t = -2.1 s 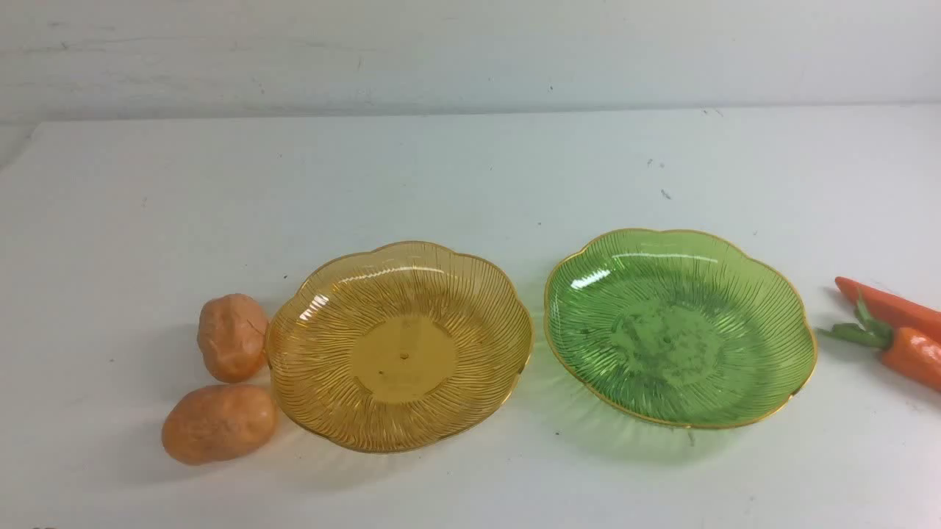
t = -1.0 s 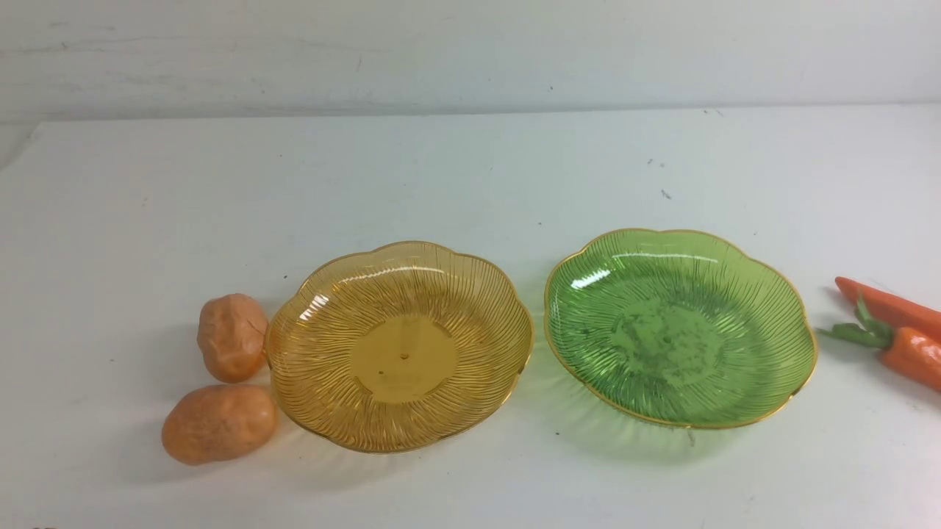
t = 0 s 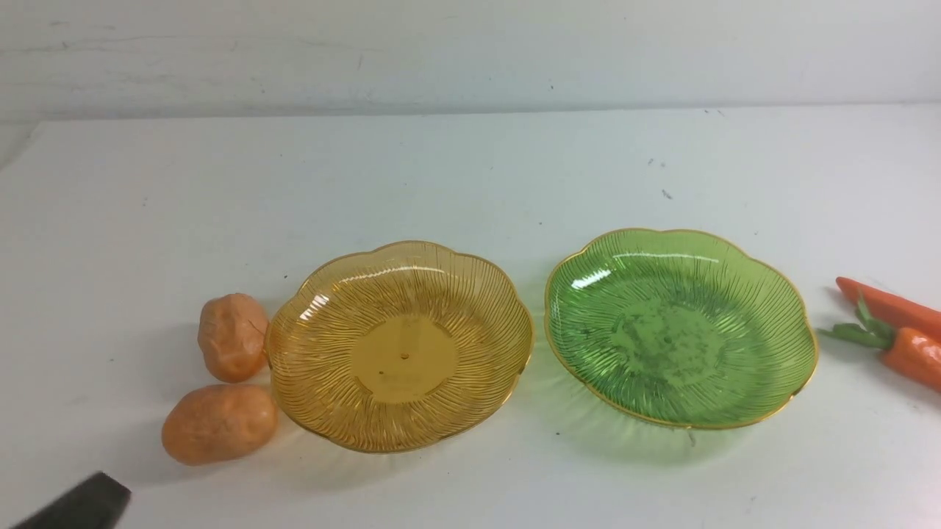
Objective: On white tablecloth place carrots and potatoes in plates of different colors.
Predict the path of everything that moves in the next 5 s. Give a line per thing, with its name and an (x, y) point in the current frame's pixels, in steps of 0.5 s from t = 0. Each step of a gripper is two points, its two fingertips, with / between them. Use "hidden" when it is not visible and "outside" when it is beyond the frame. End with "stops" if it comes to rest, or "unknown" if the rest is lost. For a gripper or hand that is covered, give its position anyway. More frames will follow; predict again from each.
thick orange carrot with green leaves: (909, 351) (909, 351) (909, 351) (909, 351) (851, 322) (756, 274) (663, 323) (657, 328) (657, 328) (655, 330) (648, 335)
slim orange carrot with green leaves: (897, 310) (897, 310) (897, 310) (897, 310) (897, 310) (897, 310) (897, 310) (897, 310) (907, 262) (855, 253) (706, 319)
robot's left gripper: (90, 474)/(90, 474) (160, 524)/(160, 524) outside outside outside (141, 521)/(172, 519) (135, 515)/(166, 514) (133, 512)/(165, 511) (129, 507)/(161, 507) (131, 495)/(163, 494) (130, 473)/(167, 472)
robot's right gripper: outside outside outside (927, 345)/outside (918, 401)/outside (771, 225)/(803, 219) (775, 283)/(821, 250) (921, 295)/(934, 290) (905, 357)/outside (784, 226)/(818, 221) (692, 317)/(744, 293)

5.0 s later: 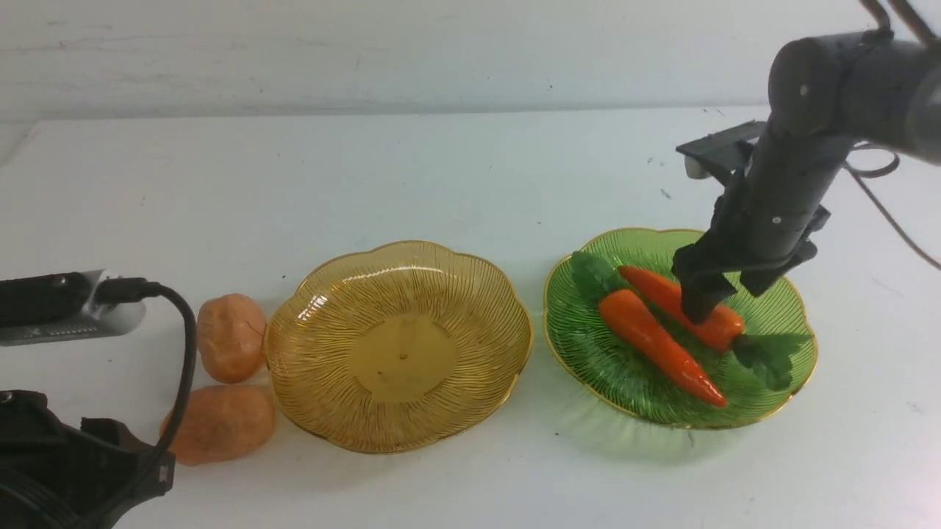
wrinkled brown potato: (232, 336) (232, 336) (232, 336) (232, 336) (217, 339) (302, 303) (368, 290) (374, 311) (375, 318) stops
oval brown potato: (219, 423) (219, 423) (219, 423) (219, 423) (217, 425) (216, 426) (217, 426) (218, 425) (222, 429) (228, 436) (215, 287)
robot's left gripper: (130, 473)/(167, 472) (112, 398)/(187, 391) (202, 300)/(267, 284) (199, 285)/(263, 275) (198, 331)/(259, 319) (201, 221)/(243, 213) (373, 276)/(433, 285) (254, 251)/(260, 254) (186, 404)/(227, 419) (202, 439)/(252, 461) (299, 283)/(349, 291)
robot's right gripper: (692, 317)/(744, 293) (796, 253)/(799, 252) (897, 328)/(897, 328) (886, 329)/(886, 329) (883, 330)/(883, 330) (880, 328)/(880, 328) (873, 309)/(873, 309) (875, 313)/(875, 313) (863, 309)/(863, 309) (870, 317)/(870, 317) (878, 328)/(878, 328)

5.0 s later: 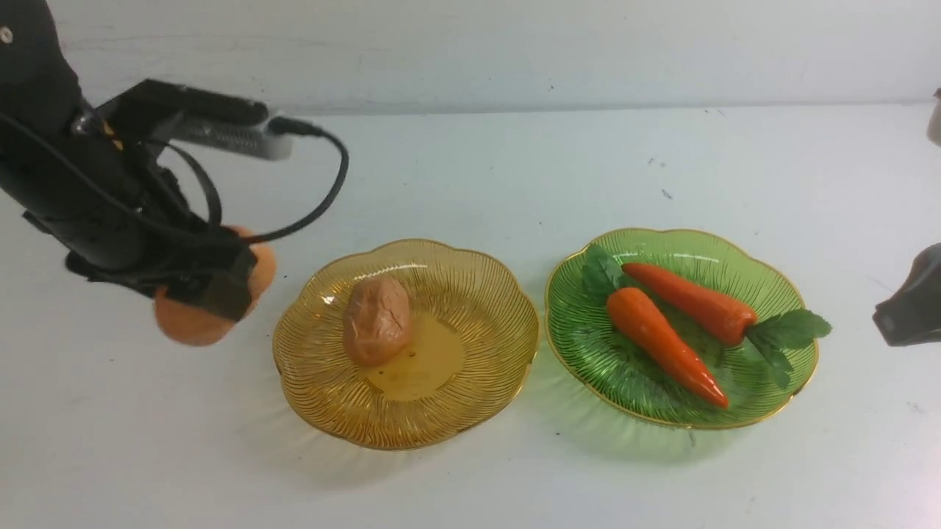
oval brown potato: (215, 287) (454, 306) (444, 344) stops
robot's left gripper: (299, 283)/(349, 291) (429, 298)/(490, 317) (427, 285)/(473, 302) (430, 267)/(430, 267) (427, 266)/(427, 266) (359, 239)/(359, 239) (110, 148)/(110, 148) outside outside (84, 466)/(84, 466) outside
robot's right gripper: (878, 328)/(878, 328) (904, 304)/(904, 304) outside outside outside outside outside stops

